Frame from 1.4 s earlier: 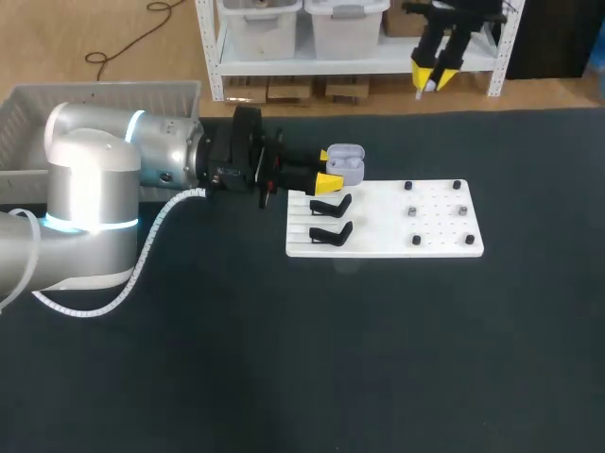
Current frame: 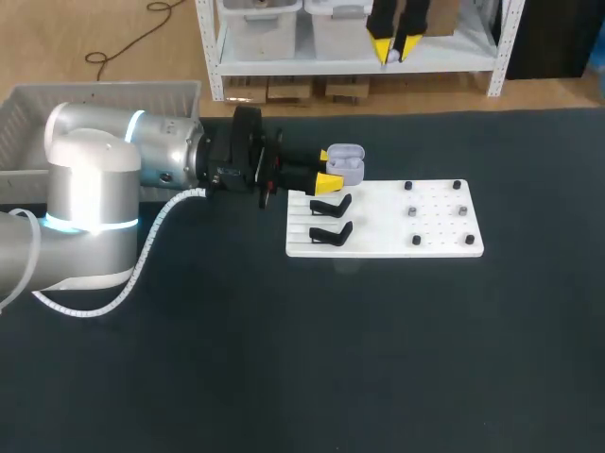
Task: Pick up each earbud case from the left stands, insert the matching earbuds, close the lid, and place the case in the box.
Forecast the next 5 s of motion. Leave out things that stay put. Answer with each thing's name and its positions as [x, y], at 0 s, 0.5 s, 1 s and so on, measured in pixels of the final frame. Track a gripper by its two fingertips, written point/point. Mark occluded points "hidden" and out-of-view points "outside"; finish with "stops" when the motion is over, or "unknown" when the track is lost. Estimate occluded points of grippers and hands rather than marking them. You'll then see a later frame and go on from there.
lavender earbud: [390, 58] [364, 85] [349, 115] [339, 141] [343, 152] [343, 152] [342, 155] [342, 157] stops
robot's right gripper: [385, 61]/[397, 60] [358, 88]/[370, 86] [339, 119]/[351, 117] [333, 145]/[345, 143] [338, 153]/[350, 151] [339, 155]/[351, 153] [338, 157]/[350, 156] [337, 156]/[348, 156] stops

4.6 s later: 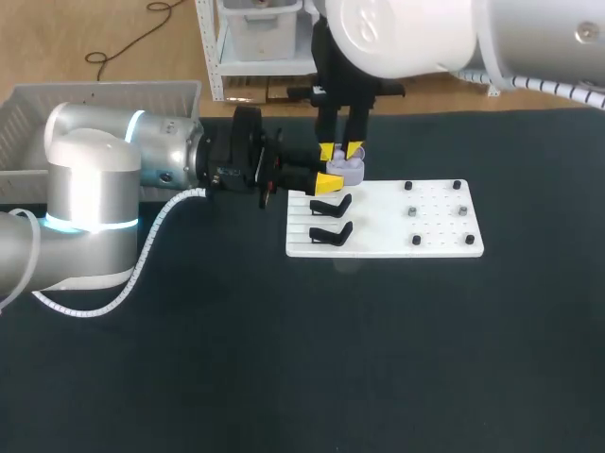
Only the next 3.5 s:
lavender earbud case: [346, 165] [346, 165] [346, 165] [346, 165] [346, 166] [341, 162] [316, 139] [296, 120]
robot's left gripper: [344, 168]/[342, 179] [344, 168]/[343, 180] [344, 168]/[342, 179] [344, 168]/[342, 179] [344, 168]/[342, 179] [344, 168]/[342, 179] [340, 155]/[339, 165] [267, 113]/[270, 121]
robot's right gripper: [333, 158]/[345, 157] [334, 159]/[345, 159] [308, 149]/[348, 147] [337, 107]/[403, 114] [350, 135]/[413, 144] [339, 147]/[403, 153] [340, 84]/[411, 89] [352, 71]/[422, 75]

